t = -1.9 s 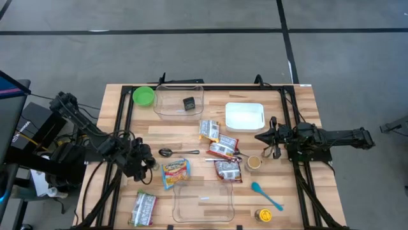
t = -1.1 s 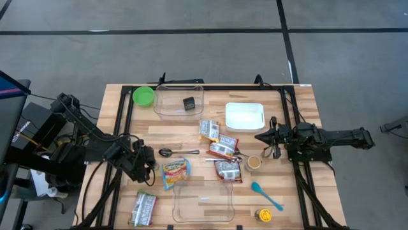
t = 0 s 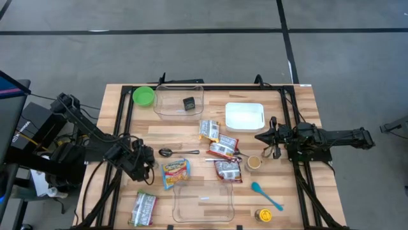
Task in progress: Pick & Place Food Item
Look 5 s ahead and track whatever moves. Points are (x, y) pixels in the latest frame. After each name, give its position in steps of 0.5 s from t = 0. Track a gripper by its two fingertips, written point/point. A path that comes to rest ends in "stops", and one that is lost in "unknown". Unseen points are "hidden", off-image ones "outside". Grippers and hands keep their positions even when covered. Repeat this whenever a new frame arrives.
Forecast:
small jar with black lid: (152, 163) (152, 163) (152, 163) (152, 163) (152, 163) (152, 163) (152, 163) (152, 163) (154, 163) (156, 164) (162, 160)
robot's left gripper: (151, 156)/(153, 166) (152, 157)/(154, 167) (152, 156)/(154, 167) (152, 156)/(154, 167) (152, 157)/(154, 166) (152, 157)/(154, 165) (152, 157)/(154, 165) (152, 157)/(154, 165) (153, 156)/(154, 165) (156, 158)/(158, 166) (162, 153)/(163, 162)

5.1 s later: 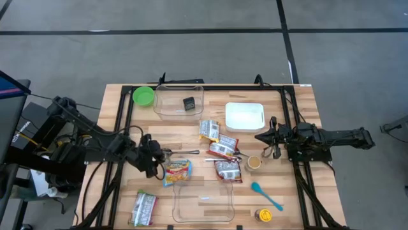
small jar with black lid: (164, 160) (172, 152) (180, 145) (185, 127) (181, 98) (183, 104) (185, 107) (186, 107) hidden hidden hidden
robot's left gripper: (163, 152)/(165, 160) (171, 145)/(173, 154) (178, 139)/(180, 148) (181, 121)/(185, 129) (175, 92)/(180, 99) (176, 95)/(181, 101) (183, 102)/(187, 108) (183, 104)/(188, 109) (182, 105)/(188, 110) (185, 104)/(190, 109) (186, 105)/(192, 109)

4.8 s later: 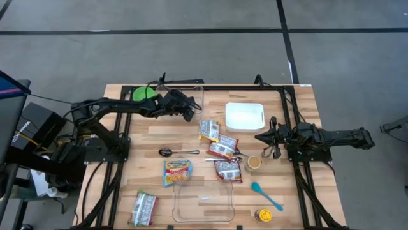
robot's left gripper: (185, 105)/(191, 109) (186, 105)/(192, 109) (184, 106)/(190, 110) (184, 105)/(191, 110) (184, 105)/(191, 110) (184, 105)/(192, 111) (186, 102)/(193, 107) (182, 100)/(189, 107) (180, 122)/(182, 133) (180, 136)/(180, 148) (181, 141)/(180, 151)

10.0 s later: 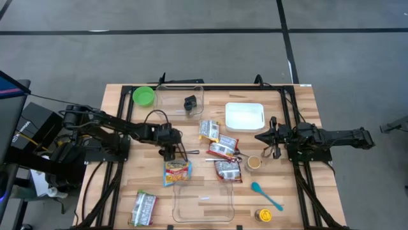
robot's left gripper: (176, 141)/(177, 147) (181, 150)/(181, 156) (181, 149)/(181, 155) (180, 149)/(180, 155) (178, 147)/(178, 153) (177, 140)/(179, 146) (178, 134)/(179, 140) (183, 138)/(184, 144) (180, 143)/(182, 148) (179, 141)/(181, 147) (180, 139)/(182, 145)

